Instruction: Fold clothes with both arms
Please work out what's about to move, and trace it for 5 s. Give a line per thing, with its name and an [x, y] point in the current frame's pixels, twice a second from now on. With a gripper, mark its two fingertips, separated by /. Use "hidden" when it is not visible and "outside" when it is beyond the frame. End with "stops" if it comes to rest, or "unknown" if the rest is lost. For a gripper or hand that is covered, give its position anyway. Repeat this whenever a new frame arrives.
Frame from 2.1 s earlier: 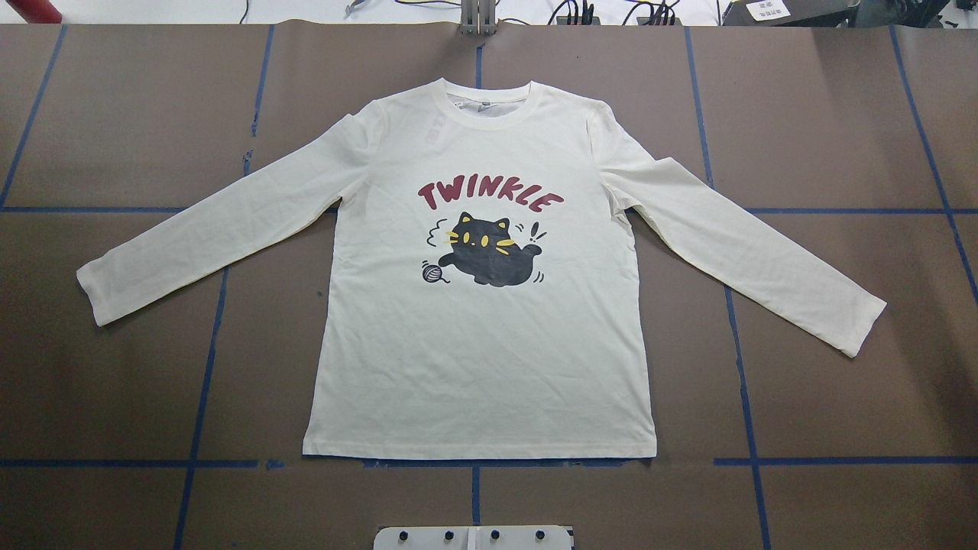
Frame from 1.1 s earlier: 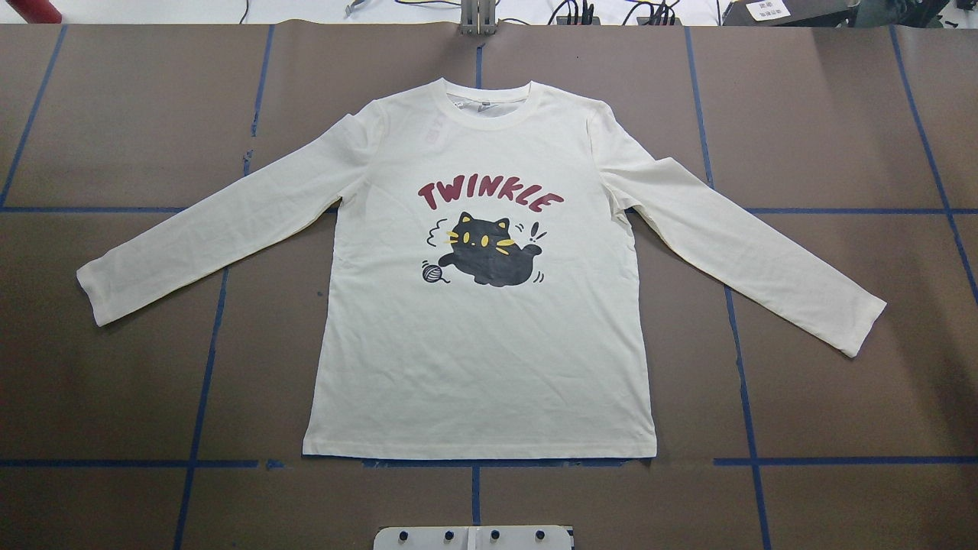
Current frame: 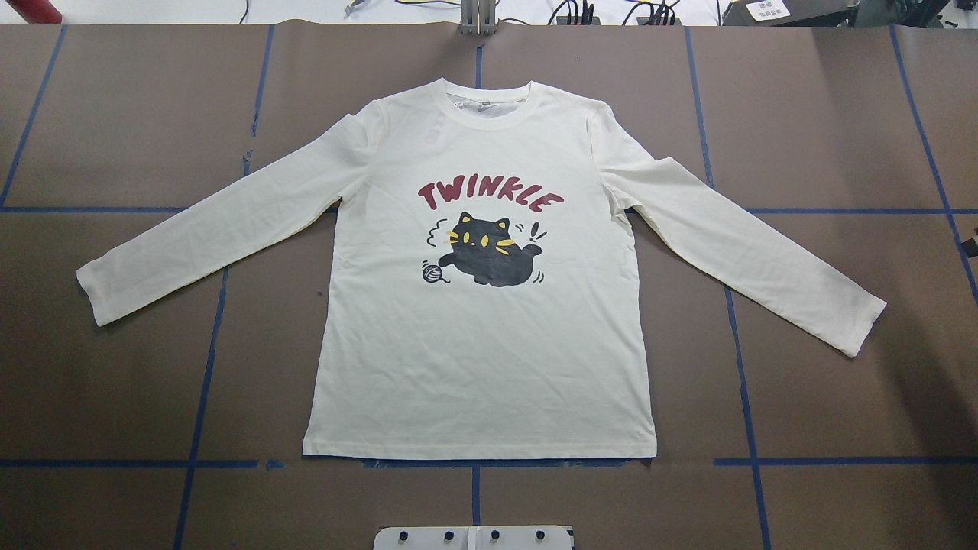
white long-sleeve cat shirt: [481, 269] [481, 269] [481, 269] [481, 269] [481, 269] [479, 269] [469, 269] [455, 269] [445, 270] stops
robot's left gripper: outside outside outside outside outside outside outside outside outside outside [41, 211]/[90, 211]
robot's right gripper: [970, 251]/outside [897, 282]/[950, 278] [871, 286]/[922, 292] [858, 298]/[904, 306] [865, 307]/[884, 310] [857, 296]/[857, 296] [761, 233]/[761, 233] [555, 182]/[556, 182] [373, 177]/[373, 177] [313, 208]/[318, 209] [284, 158]/[340, 180]

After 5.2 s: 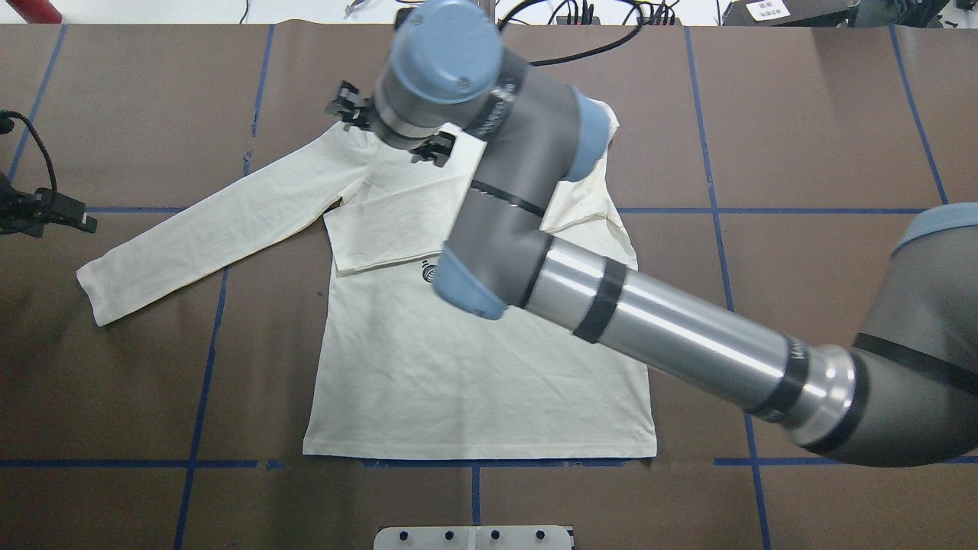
white long-sleeve cat shirt: [443, 270] [443, 270] [443, 270] [443, 270] [443, 270] [446, 270] [456, 271] [474, 273] [481, 275] stops
robot's left gripper: [44, 231]/[95, 228] [53, 247]/[99, 245] [70, 263]/[112, 263] [71, 272]/[107, 271] [85, 273]/[97, 273] [105, 268]/[106, 268] [208, 187]/[209, 187] [432, 147]/[433, 146] [583, 183]/[583, 183] [610, 201]/[626, 196] [537, 216]/[581, 203]
robot's right gripper: [354, 128]/[415, 157] [504, 121]/[558, 153] [529, 127]/[583, 158] [530, 127]/[584, 158] [528, 126]/[582, 158] [533, 126]/[588, 158] [602, 115]/[656, 147] [698, 99]/[751, 133] [788, 95]/[839, 131] [801, 94]/[852, 131] [780, 110]/[831, 146]

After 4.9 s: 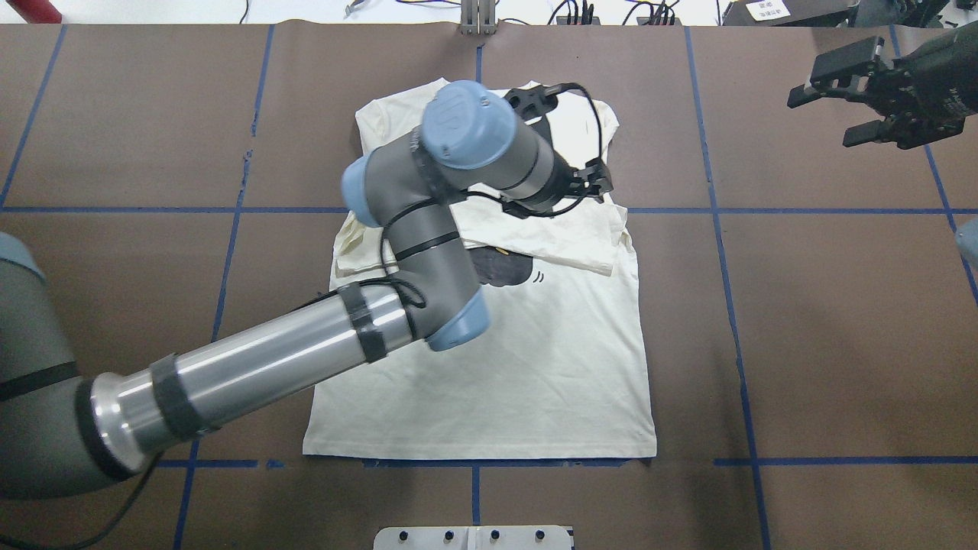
robot's left gripper: [554, 211]/[596, 198] [439, 244]/[490, 229] [392, 265]/[438, 248] [370, 275]/[415, 254] [366, 270]/[410, 247] [353, 274]/[397, 251] [345, 278]/[389, 256] [333, 297]/[378, 272] [305, 383]/[358, 356] [299, 422]/[348, 398] [288, 439]/[329, 421]
robot's right gripper: [786, 105]/[838, 141] [673, 202]/[726, 235] [590, 354]/[645, 384] [606, 426]/[656, 452] [635, 437]/[679, 460] [637, 453]/[655, 463] [644, 450]/[645, 450] [640, 445]/[640, 445] [630, 453]/[630, 454] stops

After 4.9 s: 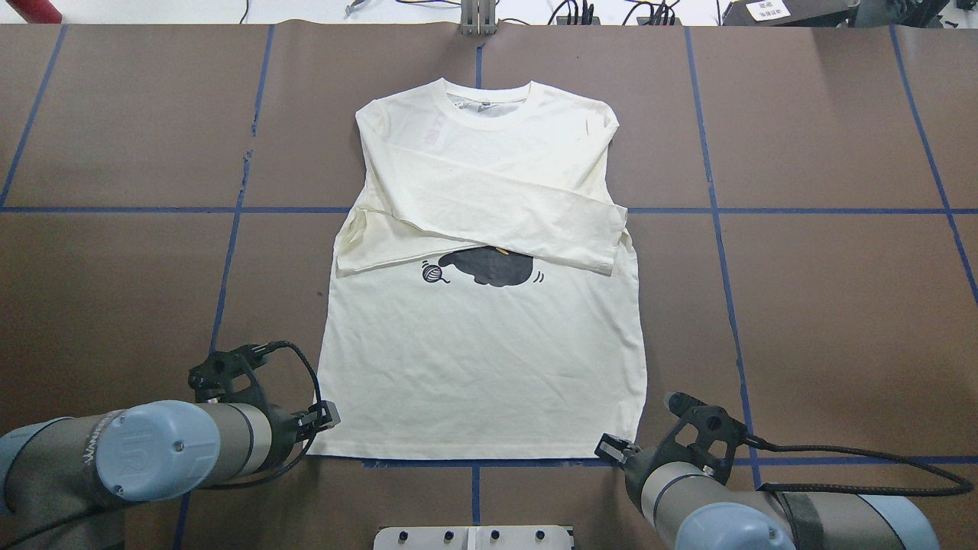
white long-sleeve cat shirt: [481, 275] [481, 275] [481, 275] [481, 275] [480, 290] [479, 310] [480, 302] [481, 266] [481, 234] [480, 227] [479, 220]
robot's left gripper: [290, 438]/[331, 420] [285, 447]/[325, 430] [289, 452]/[324, 437] [301, 451]/[315, 446] [318, 445]/[319, 445] [305, 463]/[306, 462] [306, 452]/[306, 451] [360, 319]/[360, 319] [340, 209]/[340, 208] [319, 157]/[319, 157] [317, 149]/[318, 149]
robot's right gripper: [625, 449]/[625, 449] [626, 443]/[627, 444] [626, 442]/[627, 443] [626, 443]/[626, 443] [625, 443]/[625, 443] [629, 481]/[629, 482] [653, 437]/[653, 437] [639, 299]/[639, 299] [641, 213]/[641, 214] [637, 174]/[637, 174] [623, 164]/[623, 165]

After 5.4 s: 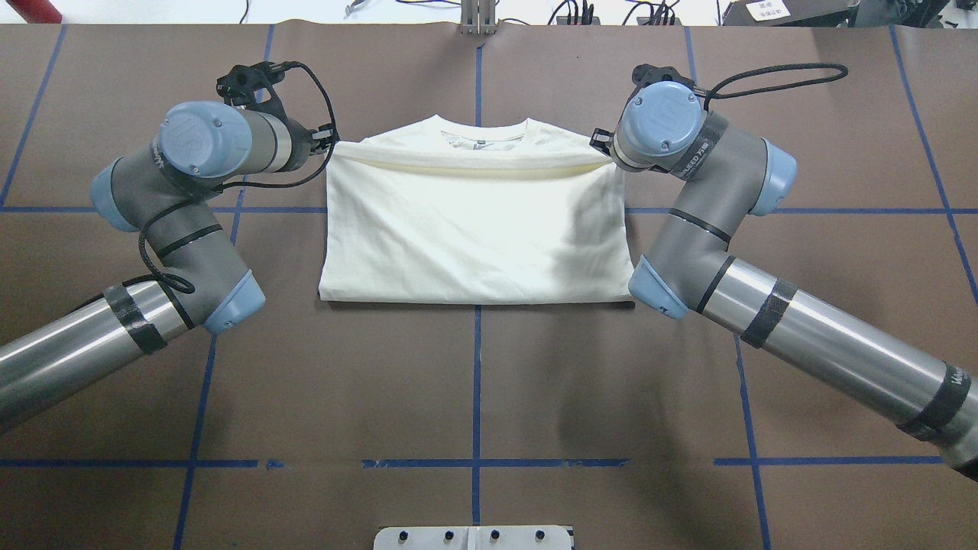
white long-sleeve cat shirt: [478, 215] [478, 215] [478, 215] [478, 215] [478, 215] [478, 215] [481, 218] [492, 232] [503, 245] [520, 273] [543, 318]
robot's left gripper: [321, 148]/[322, 148] [324, 145]/[326, 144] [332, 137]/[341, 134] [337, 134]/[345, 131] [337, 133]/[345, 131] [338, 135]/[346, 133] [337, 136]/[345, 134] [335, 138]/[343, 136] [332, 141]/[341, 139] [336, 145]/[344, 143] [364, 179]/[385, 172]
robot's right gripper: [623, 161]/[623, 161] [617, 152]/[622, 154] [611, 154]/[628, 161] [617, 230]/[648, 246] [614, 262]/[646, 281] [612, 280]/[645, 298] [617, 294]/[644, 308] [628, 301]/[629, 301] [636, 310]/[636, 311] [654, 458]/[655, 458] outside

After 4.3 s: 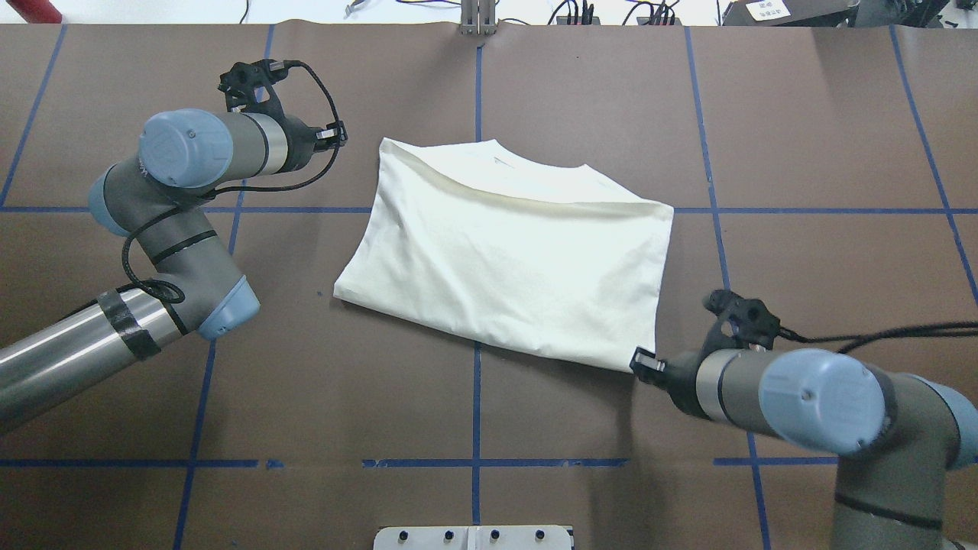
white long-sleeve cat shirt: [509, 252] [532, 297] [556, 341] [573, 374] [573, 374] [573, 374] [561, 369] [515, 324] [485, 274] [472, 250] [472, 251]
robot's left gripper: [333, 142]/[342, 140] [349, 156]/[359, 153] [379, 217]/[407, 203] [392, 295]/[421, 275] [391, 353]/[420, 332] [387, 359]/[414, 339] [392, 335]/[397, 332] [376, 223]/[378, 222] [407, 107]/[408, 106] [385, 120]/[405, 107] [378, 143]/[401, 128]
robot's right gripper: [644, 370]/[644, 370] [668, 544]/[669, 544] [641, 519]/[681, 535] [629, 475]/[691, 497] [588, 395]/[645, 423] [589, 371]/[645, 401] [585, 366]/[641, 396] [582, 365]/[638, 395] [560, 349]/[614, 379] [521, 348]/[571, 380] [536, 338]/[575, 366]

